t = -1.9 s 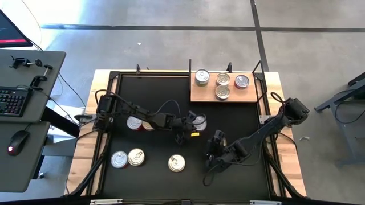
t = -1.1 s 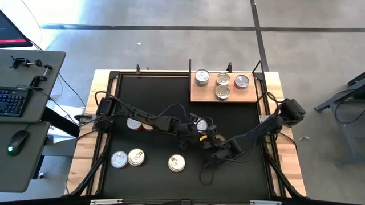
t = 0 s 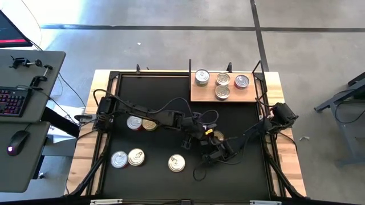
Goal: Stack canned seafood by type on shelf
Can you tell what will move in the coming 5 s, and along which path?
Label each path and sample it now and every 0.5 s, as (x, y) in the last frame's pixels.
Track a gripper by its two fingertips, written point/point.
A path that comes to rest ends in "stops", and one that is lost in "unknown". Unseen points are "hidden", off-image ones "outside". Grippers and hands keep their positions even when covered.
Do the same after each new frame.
red can with silver lid: (203, 127) (216, 118) (226, 109) (234, 99) (238, 95) (241, 94) stops
left gripper: (208, 133)/(202, 120) (197, 113)/(190, 103) (191, 105)/(184, 97) (190, 105)/(182, 96) (190, 105)/(181, 96) (191, 106)/(182, 98) (183, 111)/(175, 102) (168, 116)/(162, 106) (156, 121)/(151, 111) (154, 126)/(152, 114) (153, 132)/(153, 118)
right gripper: (198, 133)/(209, 124) (212, 124)/(222, 114) (222, 115)/(232, 104) (229, 105)/(239, 95) (232, 100)/(244, 92) (234, 98)/(248, 91) (233, 103)/(247, 95) (230, 110)/(243, 102) (225, 118)/(238, 110) (216, 126)/(229, 119) (208, 135)/(220, 128)

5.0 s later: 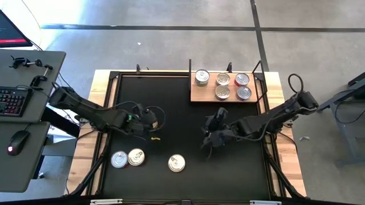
gold can: hidden hidden hidden (212, 132) (205, 125) (201, 111) (198, 112) (190, 122) (181, 122) (178, 122) (179, 123)
left gripper: (153, 132)/(153, 118) (156, 140)/(157, 126) (159, 147)/(162, 134) (162, 155)/(166, 142) (150, 156)/(156, 144) (140, 158)/(148, 147) (145, 158)/(153, 147) (164, 153)/(169, 140) (176, 135)/(175, 122) (181, 128)/(178, 116) (182, 128)/(178, 117)
right gripper: (208, 135)/(220, 128) (209, 136)/(220, 128) (210, 138)/(219, 129) (212, 139)/(219, 129) (205, 132)/(213, 123) (199, 118)/(208, 107) (197, 119)/(205, 109) (192, 130)/(198, 119) (199, 135)/(205, 125) (201, 138)/(208, 128) (199, 140)/(207, 131)

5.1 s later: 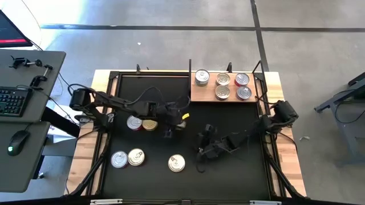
gold can: (179, 124) (183, 124) (187, 125) (188, 125) (188, 126) (193, 127) (204, 105) (204, 94) stops
gold can: (149, 123) (149, 123) (149, 123) (149, 123) (149, 123) (149, 123) (149, 123) (149, 123) (149, 123) (149, 123) (164, 123)
left gripper: (182, 128)/(179, 117) (185, 126)/(184, 117) (187, 125)/(189, 118) (187, 124)/(191, 119) (187, 122)/(191, 117) (184, 114)/(187, 110) (172, 131)/(173, 123) (160, 141)/(159, 132) (155, 142)/(153, 133) (150, 140)/(149, 129) (163, 132)/(165, 118)
right gripper: (199, 140)/(206, 131) (199, 142)/(204, 131) (198, 144)/(201, 132) (194, 140)/(197, 130) (190, 134)/(194, 129) (193, 133)/(200, 129) (200, 111)/(211, 102) (198, 99)/(210, 91) (200, 112)/(211, 104) (204, 134)/(214, 126) (204, 148)/(210, 134)

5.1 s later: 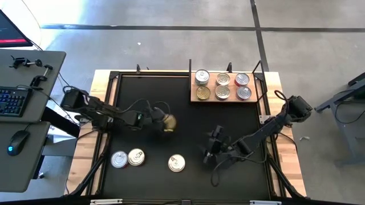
gold can: (168, 122) (192, 138) (195, 140) (198, 139) (200, 139) (201, 138) (202, 137) (194, 120) (193, 119) stops
left gripper: (167, 130)/(169, 116) (176, 139)/(176, 126) (187, 145)/(188, 131) (198, 147)/(198, 132) (201, 146)/(199, 132) (202, 146)/(201, 132) (202, 146)/(203, 132) (187, 145)/(186, 130) (189, 138)/(186, 124) (191, 131)/(187, 118) (193, 127)/(187, 114)
right gripper: (204, 150)/(209, 134) (205, 151)/(210, 136) (206, 152)/(210, 139) (205, 154)/(208, 141) (203, 152)/(208, 141) (201, 147)/(209, 138) (200, 146)/(209, 137) (202, 147)/(209, 139) (202, 141)/(208, 132) (201, 134)/(207, 124) (201, 137)/(208, 127)

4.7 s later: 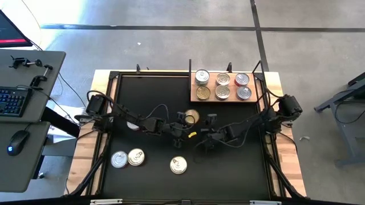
gold can: (192, 117) (192, 118) (195, 124) (197, 130) (196, 131) (200, 128) (203, 95) (204, 93) (203, 93) (203, 92) (203, 104)
left gripper: (192, 129)/(187, 116) (193, 126)/(187, 113) (196, 131)/(191, 118) (196, 135)/(192, 122) (194, 136)/(190, 123) (179, 137)/(176, 122) (164, 147)/(164, 134) (165, 146)/(168, 135) stops
right gripper: (200, 132)/(207, 121) (202, 140)/(209, 131) (201, 143)/(208, 133) (197, 140)/(203, 128) (195, 138)/(202, 127) (198, 135)/(206, 125) (200, 101)/(209, 92) (200, 99)/(210, 89) (199, 99)/(210, 90) (199, 97)/(210, 88) (199, 109)/(209, 99)

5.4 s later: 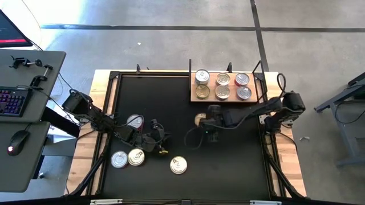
gold can: (202, 120) (194, 121) (191, 121) (192, 120) (193, 123) (193, 127) (196, 128) (200, 114) (203, 93) stops
left gripper: (165, 145)/(171, 135) (172, 142)/(173, 131) (182, 135)/(180, 122) (192, 128)/(187, 115) (194, 129)/(189, 116) (193, 132)/(188, 119) (186, 128)/(181, 116) (177, 131)/(175, 120) (170, 140)/(172, 131) stops
right gripper: (201, 127)/(208, 116) (198, 127)/(203, 116) (198, 131)/(203, 119) (202, 136)/(207, 125) (199, 137)/(205, 127) (195, 135)/(201, 126) (197, 135)/(204, 125) (199, 121)/(207, 111) (200, 99)/(209, 89) stops

